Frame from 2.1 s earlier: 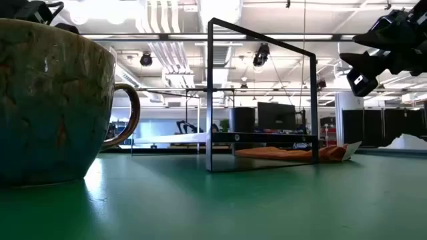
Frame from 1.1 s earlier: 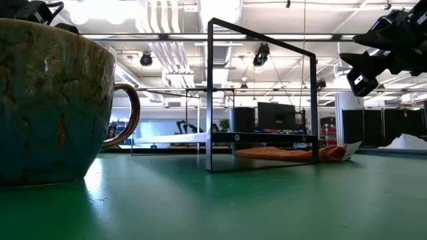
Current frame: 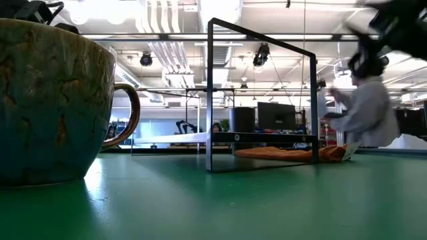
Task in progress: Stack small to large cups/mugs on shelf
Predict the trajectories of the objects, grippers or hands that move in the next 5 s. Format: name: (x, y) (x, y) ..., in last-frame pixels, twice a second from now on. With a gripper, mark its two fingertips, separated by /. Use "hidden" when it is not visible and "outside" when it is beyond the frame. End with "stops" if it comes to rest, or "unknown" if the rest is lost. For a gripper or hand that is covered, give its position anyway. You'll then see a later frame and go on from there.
tall black cup: (242, 131) (242, 131) (242, 131) (242, 131) (242, 131) (242, 131) (242, 131) (234, 110) (220, 90) (196, 91) (189, 108)
robot's right gripper: outside/(345, 16) outside outside/(224, 4) (252, 54)/(259, 57) (243, 93)/(253, 95) (245, 114)/(255, 116) (247, 123)/(251, 123) (238, 99)/(238, 99) (229, 72)/(229, 72) (205, 89)/(205, 89) (198, 97)/(198, 97)

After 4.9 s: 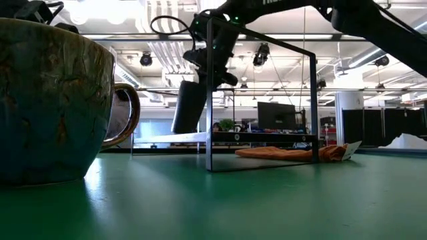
robot's left gripper: (113, 71)/(109, 63) (113, 71)/(109, 63) (113, 71)/(109, 63) (113, 71)/(109, 63) (118, 58)/(116, 49) outside (128, 11)/(127, 2) (115, 27)/(111, 17) (94, 22)/(87, 6) (96, 58)/(87, 39) (92, 89)/(83, 77)
robot's right gripper: (199, 97)/(199, 97) (194, 95)/(197, 97) (190, 94)/(194, 97) (192, 76)/(198, 80) (196, 48)/(201, 54) (194, 33)/(199, 39) (205, 12)/(210, 21) outside outside outside outside

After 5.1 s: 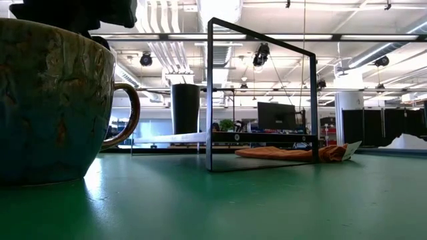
green glazed mug: (48, 101) (81, 75) (160, 64) (195, 86) (204, 100) (204, 103) (204, 104) (204, 104) (208, 105) stops
robot's left gripper: (93, 91)/(84, 81) (105, 82)/(104, 82) (176, 50)/(176, 50) (198, 80)/(198, 80) (207, 88)/(207, 88) (212, 81)/(212, 80) (185, 62)/(186, 60) (170, 75)/(173, 71) (182, 89)/(185, 86) (176, 87)/(179, 84) (173, 92)/(176, 89)
robot's right gripper: outside outside outside/(304, 0) (287, 12)/(298, 18) (266, 39)/(267, 39) (263, 37)/(263, 37) (261, 44)/(261, 44) (248, 58)/(248, 58) (248, 61)/(248, 61) (253, 79)/(253, 79) (237, 87)/(237, 87)

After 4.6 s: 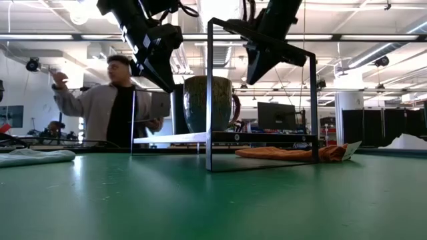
robot's left gripper: (175, 88)/(178, 86) (174, 92)/(177, 89) (175, 93)/(178, 90) (174, 95)/(177, 92) (114, 62)/(112, 54) outside outside outside outside outside (135, 38)/(135, 38)
robot's right gripper: (248, 83)/(248, 83) (232, 84)/(232, 84) (231, 88)/(231, 88) (245, 87)/(245, 87) (255, 42)/(262, 49) (265, 37)/(276, 48) (269, 41)/(280, 51) (271, 45)/(282, 55) (271, 44)/(282, 54) (277, 40)/(289, 51) (285, 38)/(296, 47)

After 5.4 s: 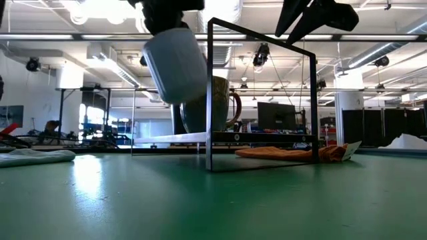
white ribbed mug: (177, 66) (198, 77) (218, 87) (236, 97) (245, 102) (247, 103) (247, 103) (247, 103) (248, 102) stops
robot's left gripper: (185, 58)/(185, 58) (220, 60)/(220, 60) (231, 77)/(231, 77) (243, 72)/(242, 71) (236, 52)/(236, 51) (211, 52)/(214, 46) (224, 58)/(224, 58) (221, 67)/(221, 67) (223, 71)/(223, 71) (225, 76)/(225, 76) (224, 68)/(225, 68)
robot's right gripper: (278, 37)/(286, 44) (277, 37)/(285, 44) (274, 35)/(282, 42) (274, 35)/(281, 42) (276, 36)/(284, 43) (277, 47)/(278, 47) (274, 64)/(274, 64) (268, 82)/(268, 83) (265, 90)/(265, 90) (285, 91)/(285, 91) (266, 81)/(266, 81)

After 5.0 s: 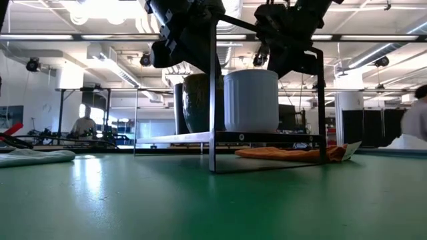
robot's left gripper: (224, 68)/(225, 68) (225, 70)/(226, 70) (228, 69)/(229, 68) (219, 43)/(219, 42) (219, 48)/(220, 48) (219, 48)/(219, 48) outside outside outside outside (87, 43)/(86, 43)
robot's right gripper: (266, 81)/(266, 81) (267, 89)/(267, 89) (283, 87)/(283, 87) (283, 77)/(283, 77) (275, 84)/(275, 84) (276, 82)/(276, 82) (259, 5)/(259, 5) outside outside outside outside

